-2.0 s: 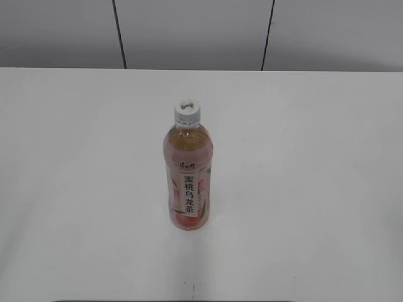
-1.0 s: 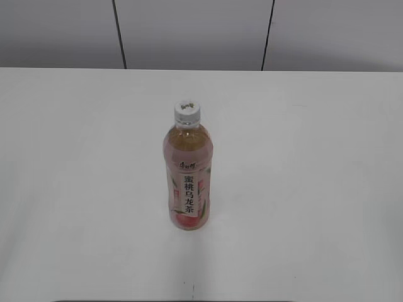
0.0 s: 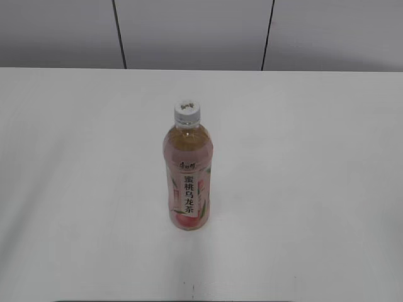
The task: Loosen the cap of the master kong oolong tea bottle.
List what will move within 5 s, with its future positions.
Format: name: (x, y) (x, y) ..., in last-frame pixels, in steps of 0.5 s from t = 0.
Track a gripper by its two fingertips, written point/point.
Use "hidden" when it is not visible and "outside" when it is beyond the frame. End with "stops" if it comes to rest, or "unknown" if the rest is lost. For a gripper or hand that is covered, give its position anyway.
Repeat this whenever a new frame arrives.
robot's left gripper: outside outside outside/(2, 56) (45, 125)/(72, 131) (92, 158)/(112, 171) (118, 178)/(137, 207) (129, 170)/(144, 198) (147, 177)/(162, 206) (170, 159)/(186, 187) (188, 134)/(203, 160) (209, 144)/(223, 174)

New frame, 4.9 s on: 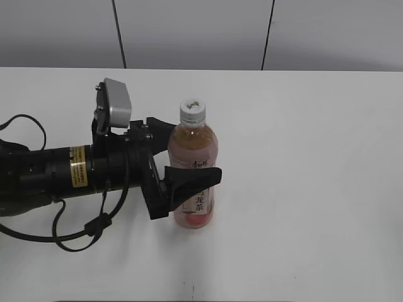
robot's left gripper: (203, 142)/(216, 171) (210, 136)/(226, 163) (211, 137)/(223, 159) stops
robot's right gripper: outside outside outside outside outside outside outside (400, 47)/outside (296, 16)/(320, 4) (211, 67)/(241, 57) (171, 91)/(208, 83)

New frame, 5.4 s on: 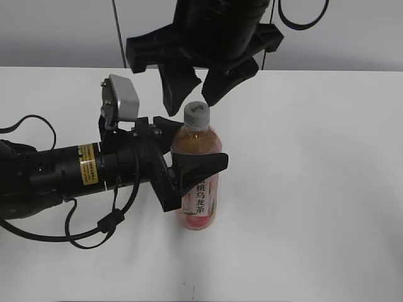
robot's right gripper: (173, 107)/(205, 99) (178, 103)/(210, 98) (180, 101)/(212, 97) (175, 116)/(206, 111) (183, 118)/(204, 113) (186, 121)/(201, 110) (196, 125)/(192, 107) (202, 124)/(186, 108) (203, 121)/(180, 113) (203, 123)/(179, 111) (202, 138)/(170, 102)

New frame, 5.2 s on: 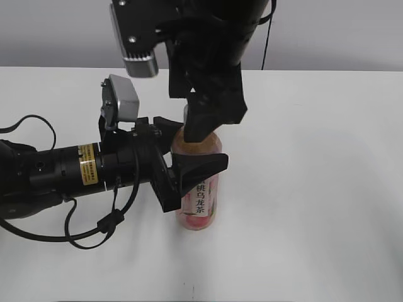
robot's right gripper: (193, 134)/(177, 97) (166, 99)/(189, 71) (167, 94)/(206, 79) (172, 111)/(211, 98) (179, 121)/(209, 110) (186, 122)/(203, 112) (195, 126)/(195, 109) (202, 125)/(185, 110) (204, 120)/(181, 114) (204, 117)/(181, 116) (203, 115)/(181, 117)

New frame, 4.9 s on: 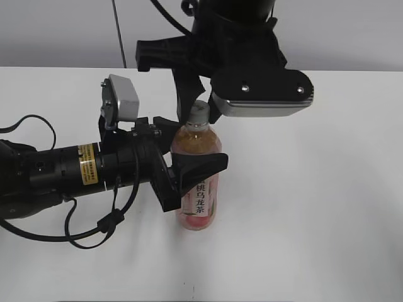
white bottle cap: (197, 112) (199, 104) (201, 96) (244, 70) (286, 93) (330, 164) (333, 203) (325, 211) stops
robot's left gripper: (211, 137)/(223, 159) (211, 137)/(223, 159) (211, 137)/(223, 159) (211, 137)/(223, 159) (211, 137)/(223, 159) (211, 137)/(223, 158) (211, 137)/(223, 158) (211, 137)/(223, 158) (211, 138)/(223, 159) (211, 138)/(224, 161) (211, 138)/(227, 167)
robot's right gripper: (203, 115)/(181, 116) (203, 113)/(182, 116) (206, 106)/(183, 107) (250, 80)/(230, 68) (287, 98)/(289, 85) (322, 173)/(333, 166) (321, 214)/(334, 208) (313, 217)/(343, 205) (378, 193)/outside outside outside

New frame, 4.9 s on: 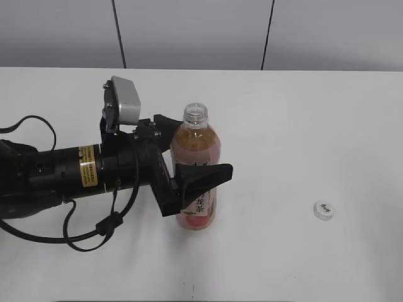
robot's left gripper: (211, 138)/(227, 167) (210, 115)/(227, 145) (205, 79)/(224, 109) (181, 23)/(206, 52) outside outside outside stops

